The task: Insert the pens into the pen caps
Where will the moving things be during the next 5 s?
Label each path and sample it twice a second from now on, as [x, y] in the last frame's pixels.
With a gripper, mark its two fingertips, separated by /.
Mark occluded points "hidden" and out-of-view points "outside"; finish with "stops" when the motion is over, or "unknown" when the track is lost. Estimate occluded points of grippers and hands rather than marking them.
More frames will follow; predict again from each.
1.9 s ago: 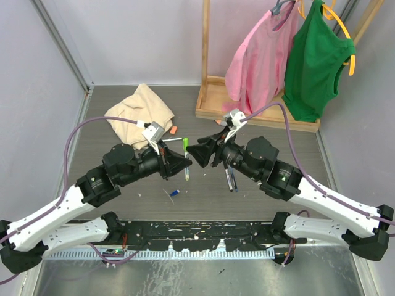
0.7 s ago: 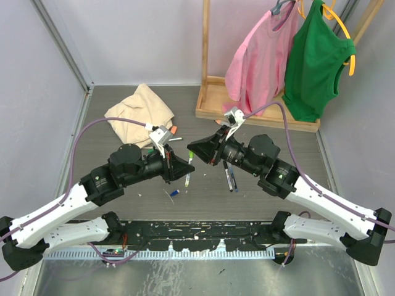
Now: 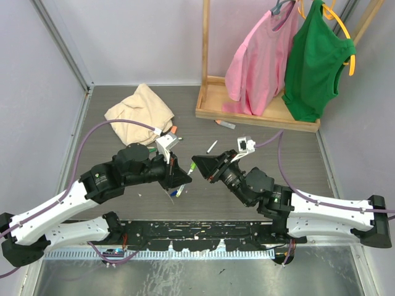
white pen with lime green cap: [186, 178] [186, 172] [182, 152] [181, 154] [181, 161] [193, 166] [211, 170] [216, 174] [215, 178] stops
robot's left gripper: [189, 175]/[190, 175] [189, 171]/[189, 172] [187, 152]/[188, 153] [180, 153]/[181, 154] [180, 159]/[181, 159] [193, 163]/[194, 163] [213, 170]/[214, 170] [217, 174]/[218, 173] [214, 177]/[216, 177] [212, 178]/[216, 177] [208, 168]/[215, 167]
robot's right gripper: [191, 160]/[194, 159] [190, 154]/[192, 153] [192, 134]/[196, 131] [208, 141]/[222, 136] [219, 160]/[235, 160] [229, 157]/[245, 160] [237, 156]/[254, 162] stops

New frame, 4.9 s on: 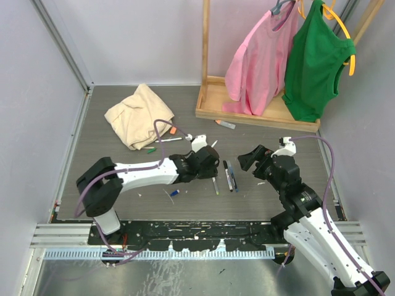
slim uncapped white pen: [169, 140] hidden hidden [169, 140] [169, 140] [168, 142] [166, 147] [169, 154] [180, 160] [190, 166] [197, 170]
robot's left gripper: [209, 171]/[216, 170] [177, 147]/[186, 144] [167, 140]/[177, 134] [164, 142]/[173, 135] [164, 141]/[173, 134] [165, 142]/[170, 137] [166, 151]/[168, 149] [164, 159]/[166, 158] [170, 160]/[172, 160] [187, 174]/[188, 174] [194, 177]/[195, 177]
robot's right gripper: [239, 157]/[256, 163] [238, 158]/[254, 164] [239, 158]/[256, 164] [241, 160]/[258, 166] [242, 160]/[259, 166] [244, 161]/[260, 167] [243, 162]/[259, 168] [242, 161]/[258, 168] [229, 160]/[243, 164] [203, 165]/[215, 166] [196, 162]/[204, 164]

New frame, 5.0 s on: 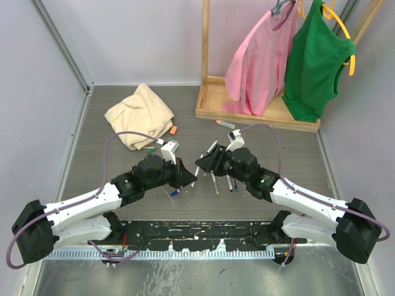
slim uncapped white pen: [197, 170] [198, 173] [196, 176] [196, 175] [196, 173] [182, 168] [164, 164] [137, 168] [126, 171] stops
robot's left gripper: [194, 177]/[195, 177] [197, 179]/[198, 179] [196, 174]/[200, 176] [196, 174]/[200, 175] [197, 175]/[201, 176] [199, 176]/[201, 176] [167, 164]/[168, 164] [139, 168]/[141, 168] [130, 171]/[132, 171] stops
robot's right gripper: [196, 162]/[204, 163] [200, 161]/[201, 161] [196, 165]/[197, 165] [194, 163]/[195, 164] [195, 162]/[197, 162] [196, 162]/[199, 162] [194, 163]/[204, 161] [172, 154]/[184, 151] [154, 150]/[167, 148] [148, 147]/[161, 145] [149, 155]/[159, 151]

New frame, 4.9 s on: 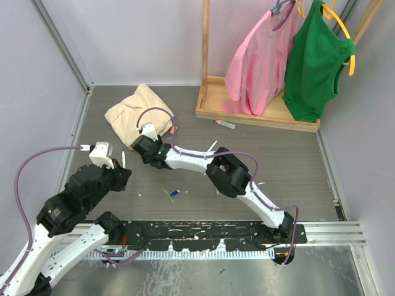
robot's right gripper: [149, 155]/[159, 151] [152, 156]/[162, 152] [145, 147]/[158, 143] [147, 147]/[159, 144] [150, 150]/[160, 146] [151, 156]/[162, 151] [156, 154]/[167, 149] [144, 158]/[154, 150] [144, 163]/[151, 156] [147, 163]/[151, 159] [156, 167]/[159, 165]

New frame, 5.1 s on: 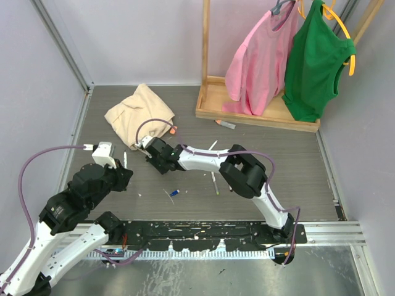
dark green pen cap: hidden hidden hidden hidden hidden [193, 174] hidden [195, 191] hidden hidden hidden
robot's right gripper: [160, 169]/[161, 167] [153, 170]/[158, 165] [147, 164]/[149, 161] [162, 165]/[163, 164] [192, 155]/[194, 153] [193, 179]/[194, 177] [193, 191]/[193, 188] [188, 187]/[188, 180] [191, 177]/[197, 175] [189, 190]/[197, 191] [187, 192]/[198, 194]

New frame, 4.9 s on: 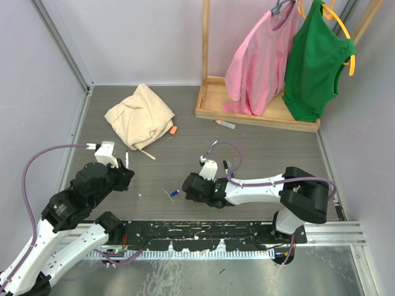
robot's right gripper: [188, 192]/[198, 194] [186, 190]/[198, 192] [186, 187]/[196, 189] [186, 185]/[193, 185] [187, 186]/[196, 185] [190, 188]/[197, 185] [193, 190]/[202, 187] [196, 195]/[204, 191] [201, 189]/[210, 186] [200, 189]/[211, 184] [193, 191]/[205, 185]

